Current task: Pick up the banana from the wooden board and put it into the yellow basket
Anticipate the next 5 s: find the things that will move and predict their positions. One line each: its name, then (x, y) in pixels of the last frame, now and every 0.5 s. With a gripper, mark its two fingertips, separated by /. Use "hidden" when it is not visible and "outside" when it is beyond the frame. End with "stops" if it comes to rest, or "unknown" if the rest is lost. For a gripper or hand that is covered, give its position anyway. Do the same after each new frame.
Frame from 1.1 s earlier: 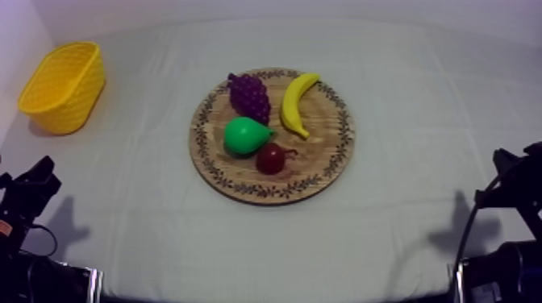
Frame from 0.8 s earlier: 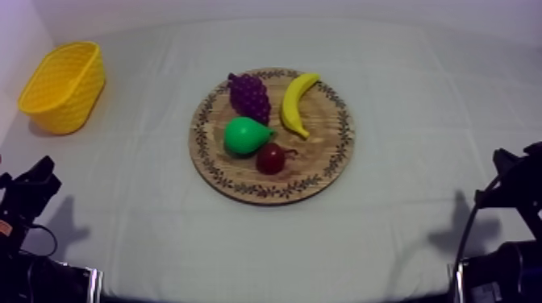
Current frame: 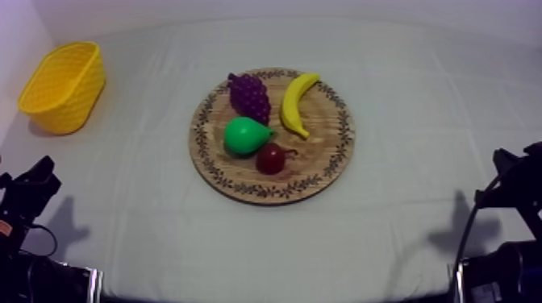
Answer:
robot's left gripper: (51, 162)/(51, 162) (51, 162)/(51, 162) (55, 155)/(55, 155) (44, 86)/(44, 86) (87, 9)/(88, 9) outside (229, 13)/(232, 13) (269, 33)/(272, 33) (257, 63)/(296, 72) (267, 73)/(313, 85) (278, 86)/(319, 97)

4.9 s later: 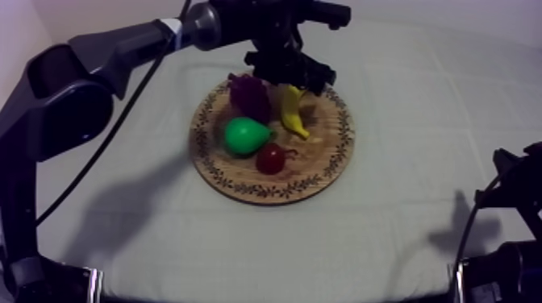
yellow banana: (296, 103) (296, 103) (296, 102) (256, 29) (157, 2) (89, 3) hidden hidden hidden hidden hidden
robot's left gripper: (277, 82)/(319, 94) (282, 95)/(311, 103) (286, 92)/(304, 97) (255, 31)/(276, 33) outside (49, 13)/(66, 6) (36, 55)/(53, 48) (22, 57)/(53, 46) (20, 24)/(42, 15) (15, 51)/(17, 50) (31, 131)/(31, 131)

